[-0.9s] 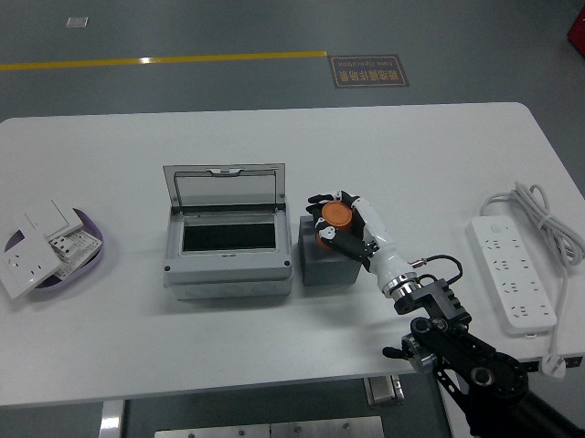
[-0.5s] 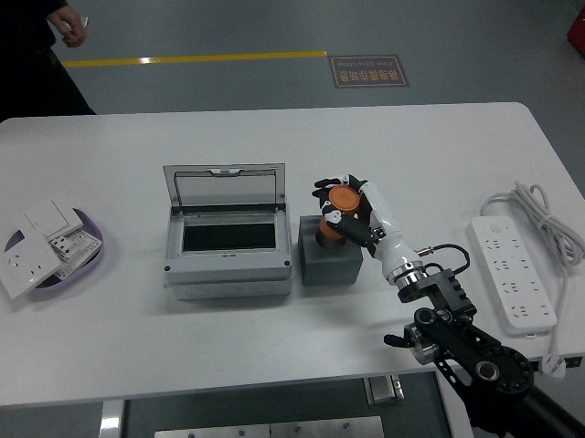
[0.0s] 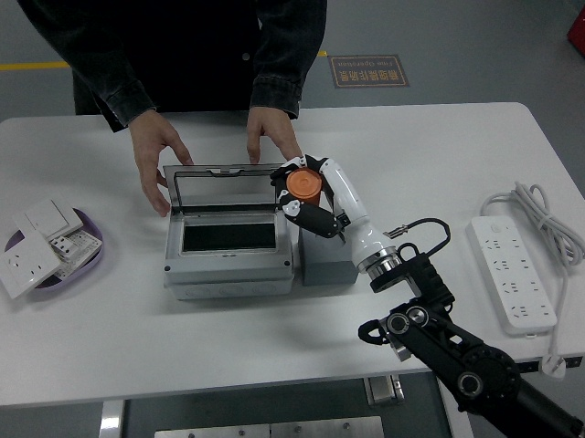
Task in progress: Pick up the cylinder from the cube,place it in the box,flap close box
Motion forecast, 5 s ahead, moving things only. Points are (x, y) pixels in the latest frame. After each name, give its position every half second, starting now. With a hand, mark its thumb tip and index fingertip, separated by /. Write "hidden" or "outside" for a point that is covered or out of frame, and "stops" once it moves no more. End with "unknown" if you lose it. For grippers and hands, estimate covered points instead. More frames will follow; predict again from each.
orange cylinder: (304, 192) (235, 222) (245, 227) (240, 229) (239, 235) (226, 247) hidden hidden hidden hidden hidden
transparent hinged box lid: (226, 187) (226, 187) (226, 187) (226, 187) (226, 187) (226, 187) (226, 190) (225, 191) (226, 201) (229, 230) (229, 230)
white and black robot hand: (282, 196)/(271, 177) (212, 237)/(200, 220) (226, 243)/(216, 224) (220, 245)/(201, 219) (219, 250)/(204, 224) (194, 261)/(193, 214) (177, 171)/(197, 112) (207, 162)/(219, 122) (203, 203)/(203, 170) (207, 233)/(205, 198) (221, 237)/(219, 209)
human hand on the left: (190, 165)/(165, 214) (199, 171)/(169, 219) (197, 168)/(169, 220) (197, 167)/(169, 219) (198, 167)/(169, 219) (198, 167)/(169, 218) (200, 170)/(169, 218) (201, 170)/(169, 218) (201, 171)/(169, 219) (200, 177)/(167, 224) outside
human hand on the right: (254, 162)/(295, 167) (262, 169)/(290, 209) (264, 167)/(292, 206) (265, 167)/(290, 209) (265, 167)/(290, 210) (264, 167)/(290, 211) (263, 167)/(291, 210) (264, 167)/(291, 210) (265, 170)/(292, 208) (237, 165)/(264, 189) (86, 112)/(95, 124)

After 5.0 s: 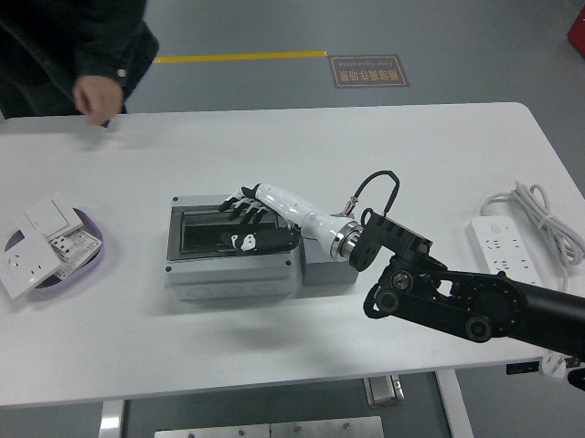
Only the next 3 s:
white and black robot hand: (221, 237)/(219, 209) (250, 185)/(250, 157) (368, 183)/(354, 147) (408, 183)/(394, 143) (433, 182)/(421, 140) (429, 178)/(417, 137) (422, 174)/(409, 131)

